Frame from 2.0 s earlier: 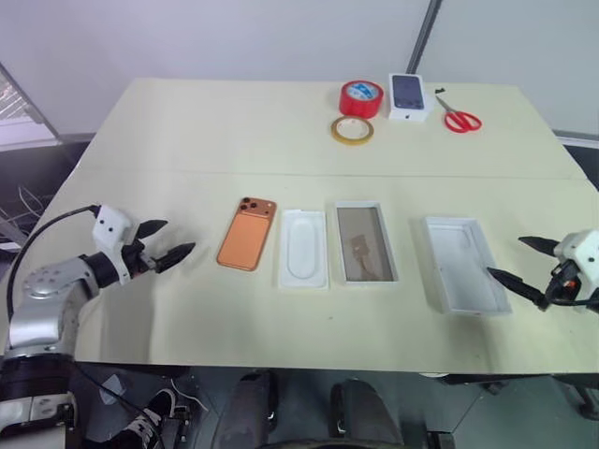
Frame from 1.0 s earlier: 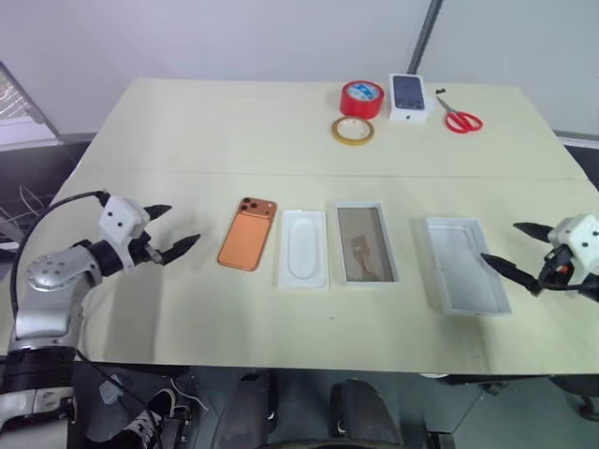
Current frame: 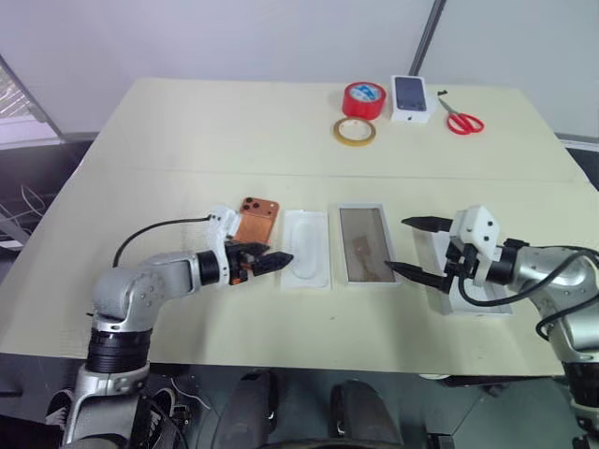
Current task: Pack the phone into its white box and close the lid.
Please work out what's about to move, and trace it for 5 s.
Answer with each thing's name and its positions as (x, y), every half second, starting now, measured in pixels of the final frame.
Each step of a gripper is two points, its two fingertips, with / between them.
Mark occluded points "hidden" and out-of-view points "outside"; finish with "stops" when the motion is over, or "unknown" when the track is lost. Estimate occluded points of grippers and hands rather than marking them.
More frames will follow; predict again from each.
white insert tray: (303, 249) (303, 249) (306, 242) (305, 222) (319, 216) (332, 223) (339, 243) stops
white box base with brown interior: (366, 243) (366, 243) (366, 243) (366, 243) (358, 247) (341, 249) stops
left gripper: (294, 256)/(271, 247) (314, 260)/(301, 262) (301, 254)/(292, 257) (291, 237)/(285, 240) (305, 232)/(298, 235) (318, 237)/(311, 240) (323, 244)/(315, 247) (297, 224)/(290, 227) (247, 223)/(239, 226) (219, 220)/(211, 224) (235, 233)/(226, 239)
right gripper: (384, 262)/(401, 221) (383, 260)/(402, 220) (380, 289)/(392, 246) (373, 299)/(376, 268) (356, 291)/(360, 280) (358, 298)/(363, 267) (377, 270)/(385, 245) (344, 238)/(345, 234) (341, 253)/(343, 250) (289, 222)/(291, 219) (261, 240)/(263, 237)

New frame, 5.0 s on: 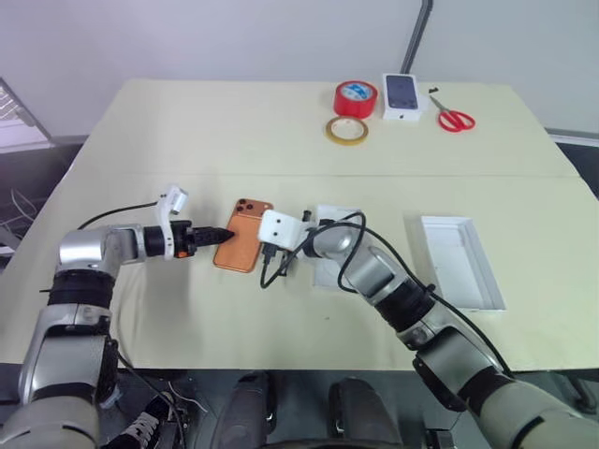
orange phone: (243, 235) (243, 231) (239, 233) (247, 229) (260, 223) (272, 203) (282, 210) (295, 239) (304, 250) (307, 251) (311, 252)
white insert tray: (339, 247) (339, 247) (339, 247) (339, 247) (334, 247) (312, 246) (300, 250) (301, 251) (304, 251) (307, 252) (311, 253)
white box base with brown interior: (339, 249) (339, 249) (339, 249) (339, 249) (334, 249) (312, 248) (300, 251) (301, 252) (304, 253) (307, 253) (311, 255)
left gripper: (235, 233)/(226, 239) (256, 237)/(245, 241) (246, 238)/(238, 243) (254, 235)/(247, 239) (267, 228)/(261, 233) (279, 210)/(272, 215) (289, 216)/(282, 222) (301, 236)/(292, 242) (302, 239)/(292, 246) (294, 240)/(285, 247) (290, 246)/(285, 250)
right gripper: (261, 240)/(263, 237) (260, 240)/(262, 237) (260, 245)/(265, 231) (300, 280)/(304, 250) (325, 300)/(326, 274) (303, 290)/(305, 281) (294, 303)/(300, 263) (334, 283)/(344, 239) (341, 272)/(352, 231) (340, 265)/(348, 236) (339, 256)/(342, 246)

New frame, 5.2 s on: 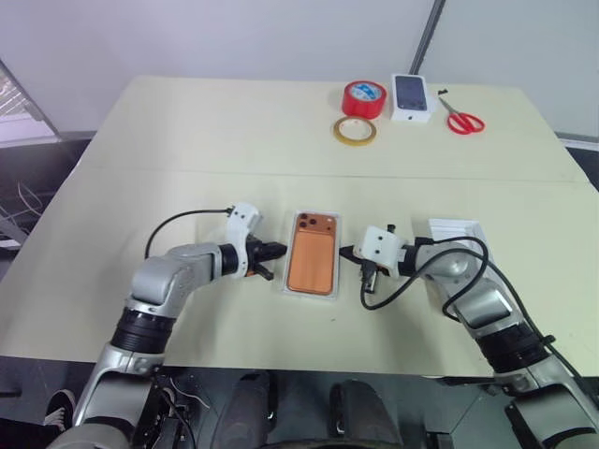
orange phone: (313, 253) (349, 258) (383, 264) stops
white insert tray: (313, 254) (350, 259) (384, 265) stops
white box base with brown interior: (313, 255) (350, 260) (384, 265) stops
white box lid with orange phone picture: (470, 268) (470, 268) (470, 268) (475, 267) (484, 267) (490, 269) (490, 269) (489, 269) (475, 255) (443, 223) (411, 191)
left gripper: (288, 248)/(285, 251) (323, 254)/(319, 254) (356, 260)/(352, 258) (349, 253)/(340, 244) (324, 243)/(306, 223) (293, 248)/(277, 213) (276, 270)/(268, 225) (275, 287)/(270, 240) (278, 286)/(272, 239) (284, 277)/(275, 234) (290, 268)/(278, 229)
right gripper: (339, 253)/(340, 250) (374, 255)/(376, 252) (408, 261)/(410, 257) (422, 260)/(429, 248) (430, 255)/(446, 228) (434, 263)/(462, 233) (434, 280)/(466, 265) (433, 273)/(460, 267) (431, 261)/(442, 262) (409, 227)/(419, 230) (388, 193)/(397, 199)

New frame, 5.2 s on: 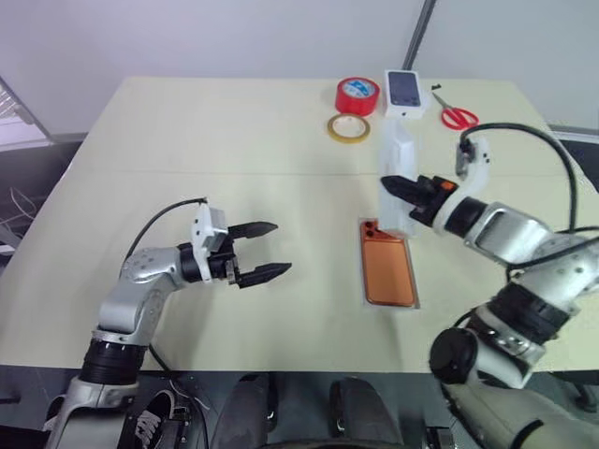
white box base with brown interior: (387, 264) (387, 264) (387, 264) (390, 265) (391, 266) (391, 266) (391, 266) (391, 266) (392, 266) (398, 266) (400, 267)
white box lid with orange phone picture: (399, 178) (349, 215) (334, 243) (357, 247) (376, 257) (379, 259) (381, 259) (381, 259) (388, 259) (396, 261) (400, 263)
left gripper: (292, 265)/(279, 226) (297, 245)/(288, 224) (315, 245)/(312, 241) (346, 248)/(344, 246) (339, 244)/(337, 242) (336, 246)/(333, 244) (361, 240)/(358, 238) (357, 241)/(354, 239) (357, 256)/(354, 254) (366, 253)/(363, 252) (391, 224)/(388, 222)
right gripper: (380, 180)/(387, 186) (339, 216)/(347, 224) (326, 241)/(335, 249) (374, 232)/(383, 240) (400, 232)/(410, 230) (402, 233)/(408, 231) (406, 238)/(411, 236) (410, 241)/(415, 239) (413, 246)/(417, 244) (421, 252)/(425, 250) (415, 246)/(419, 244)

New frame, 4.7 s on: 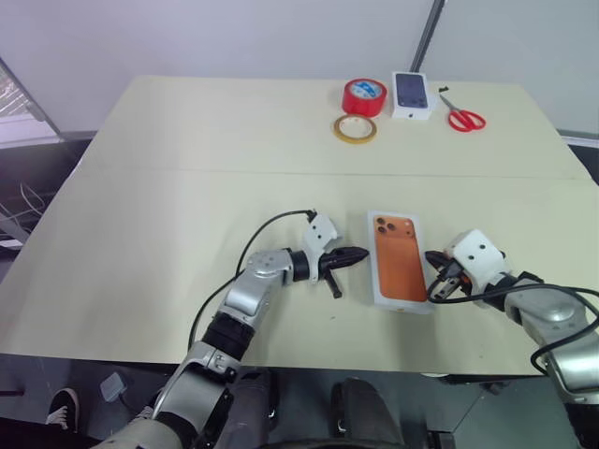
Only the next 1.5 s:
left gripper: (370, 253)/(367, 251) (405, 205)/(402, 203) (395, 254)/(388, 240) (314, 224)/(294, 193)
right gripper: (424, 254)/(428, 253) (409, 240)/(414, 239) (393, 265)/(403, 254) (385, 225)/(414, 190)

